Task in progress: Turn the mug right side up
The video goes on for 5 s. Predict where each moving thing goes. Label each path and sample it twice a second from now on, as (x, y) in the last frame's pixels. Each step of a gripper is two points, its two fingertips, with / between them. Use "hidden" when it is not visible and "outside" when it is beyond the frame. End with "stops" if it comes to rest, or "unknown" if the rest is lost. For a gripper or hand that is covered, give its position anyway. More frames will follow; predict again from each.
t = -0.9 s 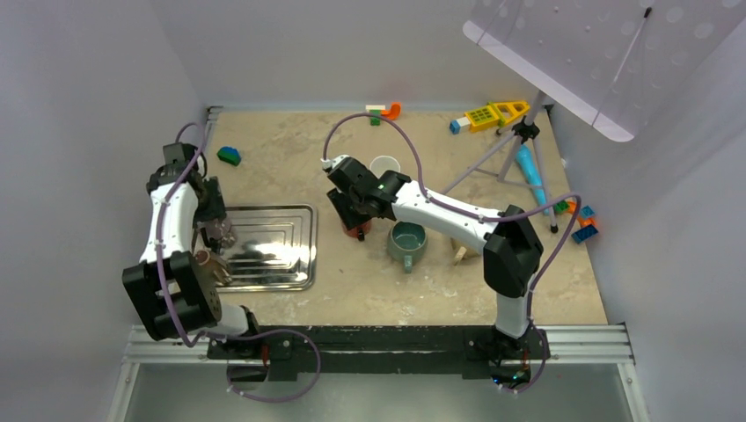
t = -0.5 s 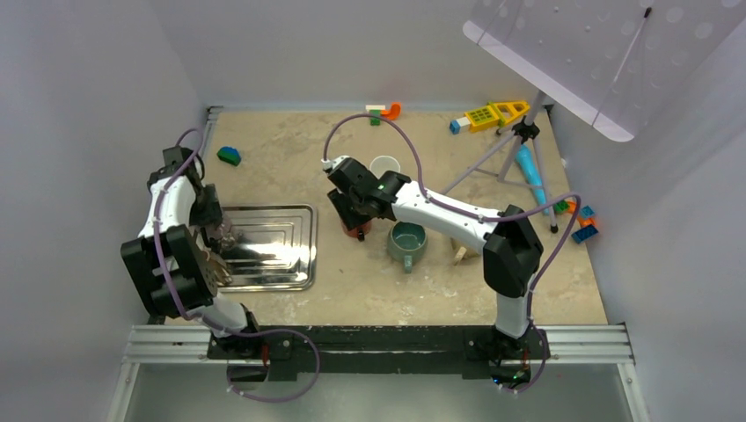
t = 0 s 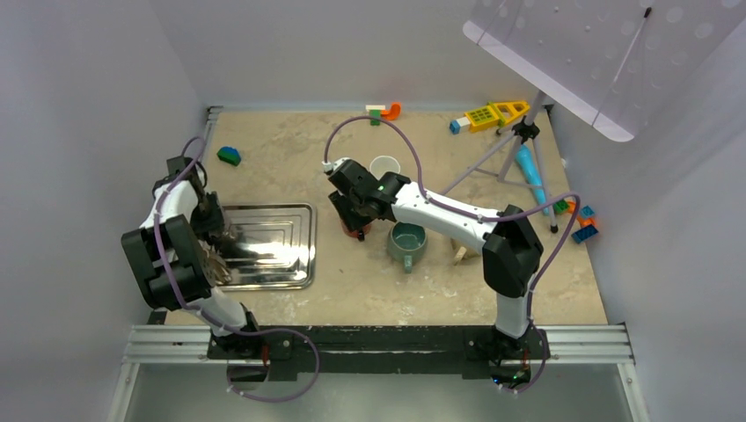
lilac mug with black handle: (220, 232) (217, 224) (220, 210) (241, 172) (266, 139) (278, 123) (286, 128) (320, 184) hidden hidden (345, 258)
robot's left gripper: (205, 239)/(220, 234) (206, 239)/(218, 235) (209, 230)/(212, 229) (234, 199)/(238, 198) (272, 161)/(274, 160) (279, 161)/(281, 160) (284, 161)/(286, 161) (230, 202)/(264, 194) (191, 261)/(229, 257) (175, 246)/(213, 239) (184, 252)/(220, 246)
robot's right gripper: (350, 223)/(363, 216) (351, 225)/(363, 217) (353, 226)/(365, 218) (347, 216)/(365, 205) (308, 136)/(335, 118) (288, 126)/(308, 118) (286, 129)/(286, 129) (327, 174)/(328, 174) (330, 264)/(331, 263) (340, 274)/(340, 273) (336, 275)/(346, 261)

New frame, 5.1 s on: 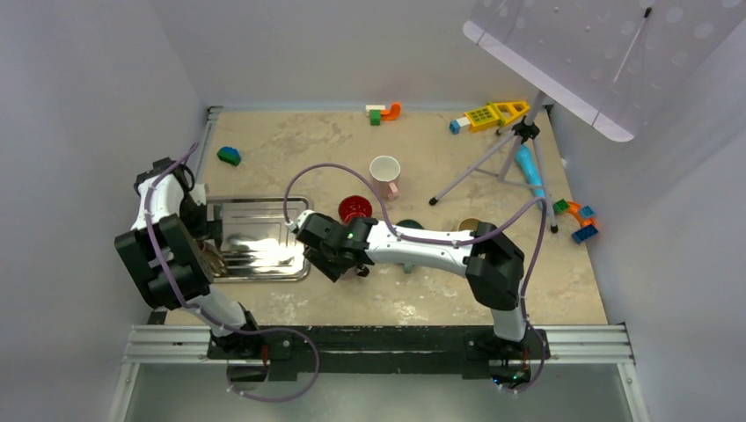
lilac mug with black handle: (345, 258) (345, 258) (345, 257) (344, 255) (344, 255) (344, 255) (343, 255) (338, 252) (331, 248) stops
small brown striped mug: (207, 258) (207, 254) (218, 242) (246, 194) (267, 166) (284, 167) (303, 170) hidden hidden (377, 280) (377, 280)
robot's left gripper: (184, 256)/(219, 251) (193, 255)/(214, 253) (204, 244)/(225, 240) (233, 188)/(249, 182) (257, 165)/(268, 162) (268, 167)/(276, 166) (241, 183)/(269, 179) (225, 205)/(258, 199) (225, 207)/(258, 200) (228, 205)/(261, 199) (234, 205)/(268, 200)
robot's right gripper: (332, 270)/(344, 256) (334, 268)/(345, 254) (332, 259)/(345, 244) (304, 217)/(325, 198) (279, 159)/(294, 149) (283, 162)/(283, 162) (323, 183)/(324, 182) (371, 273)/(371, 273) (370, 288)/(370, 288) (341, 275)/(364, 249) (455, 185)/(488, 188)

